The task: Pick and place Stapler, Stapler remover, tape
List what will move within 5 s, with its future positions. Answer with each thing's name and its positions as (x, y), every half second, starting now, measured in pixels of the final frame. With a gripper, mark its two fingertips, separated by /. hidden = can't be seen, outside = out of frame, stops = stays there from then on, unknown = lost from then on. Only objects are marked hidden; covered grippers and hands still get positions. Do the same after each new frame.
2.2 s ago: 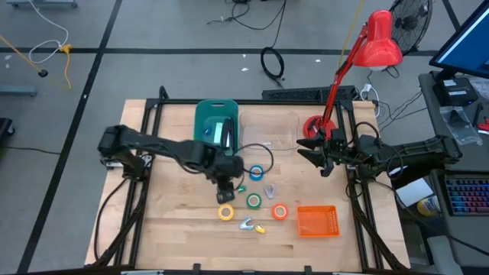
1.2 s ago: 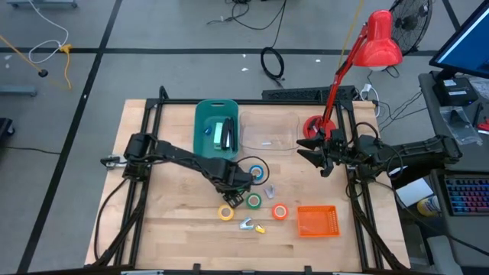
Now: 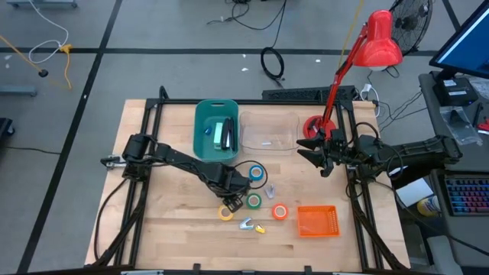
robot's left gripper: (224, 194)/(229, 201) (227, 195)/(229, 198) (230, 190)/(231, 192) (230, 148)/(232, 150) (212, 118)/(215, 119) (212, 127)/(213, 128) (208, 132)/(209, 133) (208, 132)/(209, 134) (212, 129)/(214, 130) (208, 135)/(210, 136) (208, 134)/(212, 139)

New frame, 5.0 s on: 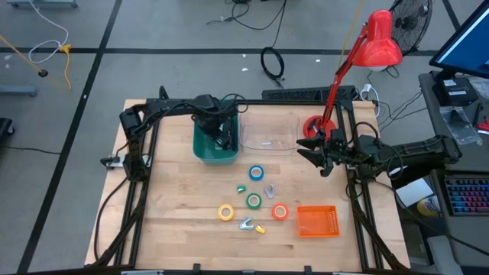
robot's left gripper: (208, 134)/(212, 139) (210, 130)/(217, 136) (212, 115)/(220, 121) (213, 125)/(220, 132) (214, 156)/(218, 166) (206, 188)/(207, 201) (227, 198)/(227, 210) (235, 188)/(236, 199) (237, 180)/(238, 191) (242, 180)/(243, 190) (241, 184)/(242, 194)

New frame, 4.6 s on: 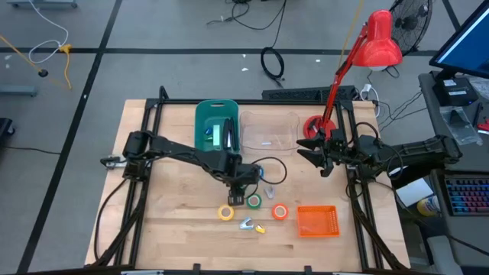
robot's left gripper: (241, 181)/(242, 191) (241, 183)/(242, 193) (241, 181)/(243, 191) (241, 180)/(243, 190) (241, 180)/(243, 190) (241, 180)/(243, 190) (240, 182)/(242, 192) (239, 186)/(240, 191) (237, 186)/(237, 189) (236, 169)/(237, 171) (221, 116)/(223, 118)

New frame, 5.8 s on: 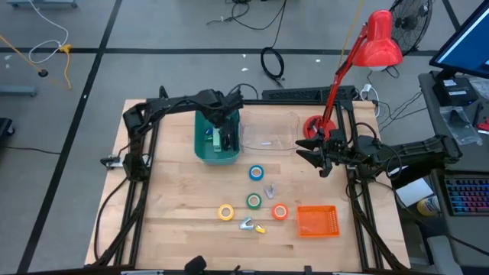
robot's left gripper: (215, 119)/(216, 121) (213, 120)/(215, 122) (213, 120)/(214, 123) (213, 120)/(216, 126) (211, 118)/(215, 126) (213, 116)/(217, 123) (216, 140)/(219, 148) (216, 152)/(218, 160) (192, 160)/(192, 168) (179, 162)/(177, 171) (175, 166)/(172, 174)
robot's right gripper: (297, 150)/(296, 143) (297, 150)/(296, 143) (297, 150)/(296, 142) (297, 150)/(296, 142) (297, 150)/(296, 142) (297, 150)/(296, 142) (298, 160)/(295, 152) (298, 183)/(292, 174) (268, 197)/(266, 186) (239, 210)/(239, 199) (227, 222)/(228, 211)

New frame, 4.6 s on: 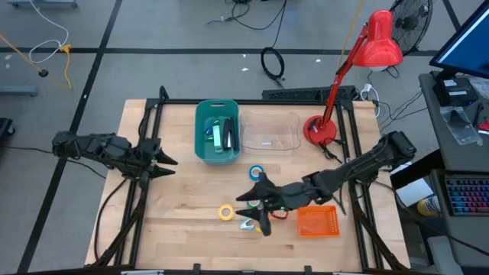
robot's right gripper: (236, 212)/(236, 201) (224, 223)/(226, 213) (229, 225)/(231, 218) (240, 231)/(243, 224) (248, 244)/(251, 237) (245, 234)/(252, 221) (255, 244)/(263, 233) (255, 239)/(263, 231) (255, 238)/(263, 229) (257, 235)/(266, 227) (254, 234)/(263, 225)

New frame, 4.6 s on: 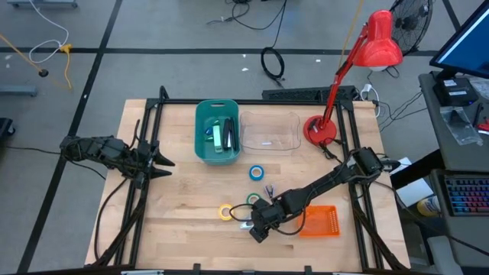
small yellow stapler: hidden hidden hidden hidden hidden hidden hidden hidden hidden (244, 225) (232, 187)
robot's right gripper: (257, 235)/(266, 226) (253, 232)/(261, 224) (250, 233)/(257, 224) (254, 233)/(261, 224) (257, 235)/(261, 228) (257, 237)/(261, 232) (257, 233)/(260, 230) (262, 231)/(263, 229) (264, 235)/(265, 233) (258, 232)/(259, 231) (227, 190)/(227, 188)

